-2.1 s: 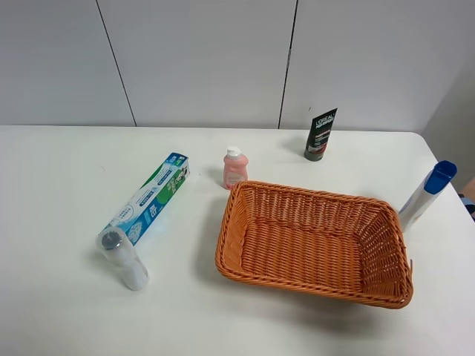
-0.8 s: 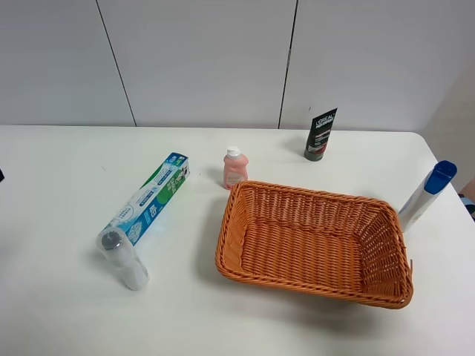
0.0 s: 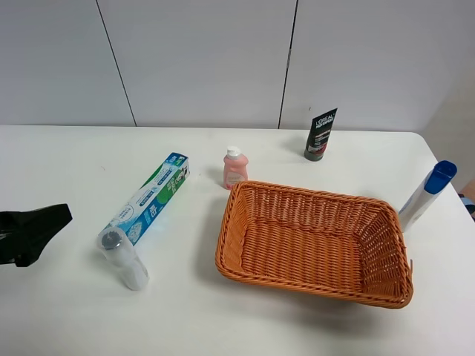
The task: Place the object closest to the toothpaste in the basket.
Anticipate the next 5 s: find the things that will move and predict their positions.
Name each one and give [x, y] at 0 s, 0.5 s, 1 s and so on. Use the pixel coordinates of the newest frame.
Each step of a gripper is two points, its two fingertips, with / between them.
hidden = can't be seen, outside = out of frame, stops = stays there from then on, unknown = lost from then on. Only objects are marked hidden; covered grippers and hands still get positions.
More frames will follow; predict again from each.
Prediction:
black robot gripper: [70, 212]/[49, 217] [95, 224]/[66, 227] [119, 215]/[88, 220] [128, 221]/[96, 224] [135, 231]/[102, 231] [140, 243]/[107, 241] [138, 256]/[105, 252] [136, 259]/[104, 255] [143, 264]/[110, 258] [155, 261]/[122, 255] [159, 257]/[126, 252]

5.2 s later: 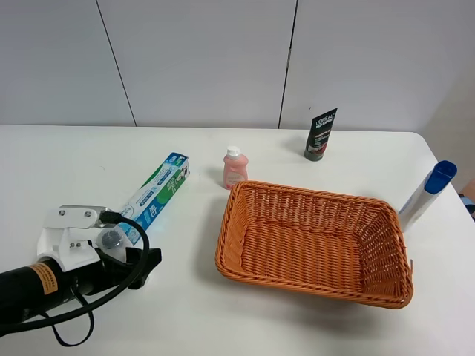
white bottle with clear cap: [123, 259] [123, 259] [122, 257] [128, 232] [164, 142] [262, 181] [291, 209] [320, 237] [330, 247] stops
black robot gripper: [161, 255]/[128, 251] [162, 249]/[129, 247] [152, 248]/[133, 248] [147, 220]/[131, 225] [190, 139]/[172, 147] [286, 183]/[264, 183] [262, 120]/[233, 122] [237, 58]/[201, 61] outside outside outside

